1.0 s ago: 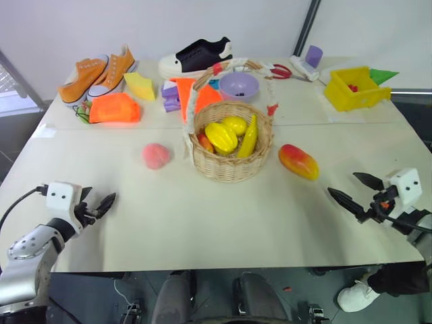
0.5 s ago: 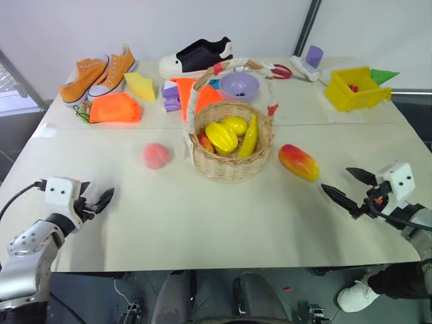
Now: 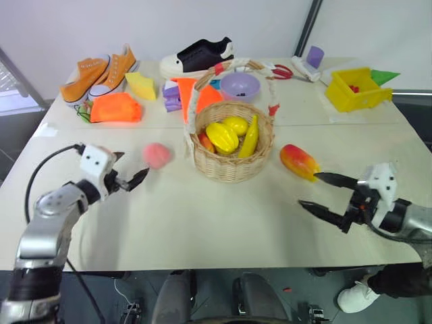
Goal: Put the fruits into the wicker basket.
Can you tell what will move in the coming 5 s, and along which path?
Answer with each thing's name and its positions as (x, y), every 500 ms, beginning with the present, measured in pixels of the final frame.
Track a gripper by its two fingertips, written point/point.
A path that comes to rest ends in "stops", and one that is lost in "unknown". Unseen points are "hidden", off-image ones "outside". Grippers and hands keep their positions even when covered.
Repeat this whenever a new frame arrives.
pink peach: (156, 156) (155, 155) (157, 145) (228, 118) (229, 144) (222, 149) (217, 152) stops
red and yellow mango: (299, 162) (299, 162) (299, 162) (303, 163) (303, 163) (300, 159) (298, 155) (298, 155) (243, 132) (243, 138) (241, 138)
left gripper: (125, 153)/(150, 167) (144, 146)/(165, 162) (148, 137)/(168, 152) (217, 113)/(237, 132) (220, 121)/(243, 129) (205, 144)/(222, 168) (194, 161)/(206, 195) (172, 161)/(186, 191) (171, 158)/(186, 188) (172, 155)/(188, 184) (180, 141)/(199, 168)
right gripper: (313, 175)/(298, 200) (298, 188)/(286, 219) (291, 182)/(278, 215) (279, 160)/(265, 196) (288, 154)/(270, 184) (301, 158)/(285, 176) (310, 160)/(296, 170) (315, 159)/(300, 176) (259, 135)/(248, 152) (283, 119)/(263, 150) (294, 97)/(268, 113)

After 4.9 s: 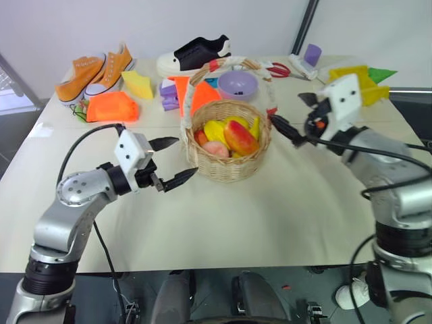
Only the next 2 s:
pink peach: (216, 152) (218, 146) (296, 128) (327, 134) (328, 137)
red and yellow mango: (241, 138) (243, 135) (326, 121) (362, 134) (364, 139)
wicker basket: (228, 131) (232, 126) (319, 110) (352, 122) (354, 126)
yellow starfruit: (219, 136) (221, 132) (304, 114) (338, 125) (339, 129)
yellow lemon: (236, 126) (238, 126) (329, 112) (358, 126) (358, 130)
yellow banana: (249, 140) (252, 138) (343, 124) (378, 138) (378, 142)
small red-orange fruit: (203, 139) (207, 134) (287, 116) (322, 123) (323, 126)
left gripper: (180, 139)/(198, 167) (181, 146)/(200, 173) (182, 144)/(201, 171) (184, 145)/(203, 172) (161, 152)/(181, 173)
right gripper: (298, 95)/(268, 115) (277, 107)/(267, 106) (374, 97)/(367, 96) (401, 112)/(394, 109) (385, 154)/(367, 165)

